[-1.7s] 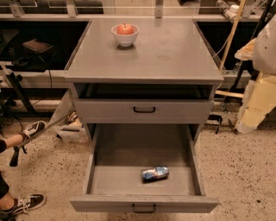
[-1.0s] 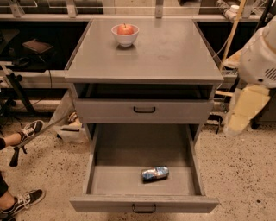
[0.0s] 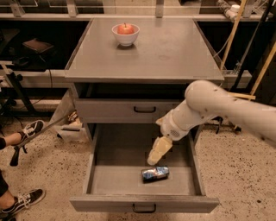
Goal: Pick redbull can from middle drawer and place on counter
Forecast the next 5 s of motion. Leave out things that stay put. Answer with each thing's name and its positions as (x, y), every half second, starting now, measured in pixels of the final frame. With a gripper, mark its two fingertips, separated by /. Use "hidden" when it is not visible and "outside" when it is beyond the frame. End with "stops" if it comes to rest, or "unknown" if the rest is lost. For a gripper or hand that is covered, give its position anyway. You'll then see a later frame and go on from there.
robot gripper with yellow fingers: (151, 162)/(157, 122) (143, 161)/(154, 125) (138, 161)/(152, 126) (135, 159)/(150, 125) (132, 155)/(147, 123) (138, 158)/(150, 126) (152, 164)/(163, 131) (164, 169)/(176, 135) (163, 174)/(174, 138) (162, 178)/(171, 141) (160, 176)/(169, 140)

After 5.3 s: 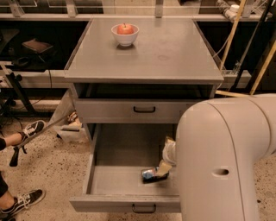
blue and silver Red Bull can: (155, 174) (155, 174) (155, 174) (155, 171) (156, 164) (158, 164) (167, 156) (169, 138) (157, 132) (138, 132) (134, 127)
robot gripper with yellow fingers: (158, 175)/(167, 139) (156, 180)/(161, 143) (151, 185)/(154, 147) (150, 178)/(152, 152) (149, 171)/(151, 157) (151, 170)/(152, 157) (160, 163)/(162, 149) (160, 145)/(163, 132) (147, 141)/(150, 126) (129, 142)/(131, 127) (124, 137)/(126, 122)

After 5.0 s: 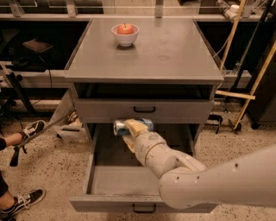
blue and silver Red Bull can: (134, 127) (146, 95) (150, 68) (152, 64) (151, 53) (161, 45) (168, 46) (175, 52) (177, 55) stops
robot gripper with yellow fingers: (124, 137)/(126, 122) (135, 106)/(139, 90) (137, 80)/(141, 62) (139, 75)/(144, 57) (140, 62)/(144, 44) (151, 53)/(155, 35) (159, 54)/(161, 35) (168, 60)/(169, 42) (171, 63)/(172, 47) stops

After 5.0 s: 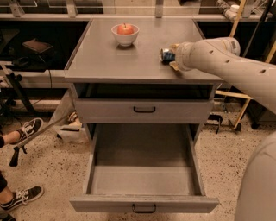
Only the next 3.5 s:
robot gripper with yellow fingers: (170, 64)/(171, 46) (171, 64)/(172, 35) (172, 64)/(174, 29) (174, 64)/(174, 21) (178, 60)/(175, 2) (196, 71)/(193, 9) (202, 76)/(199, 14) (209, 75)/(207, 10)

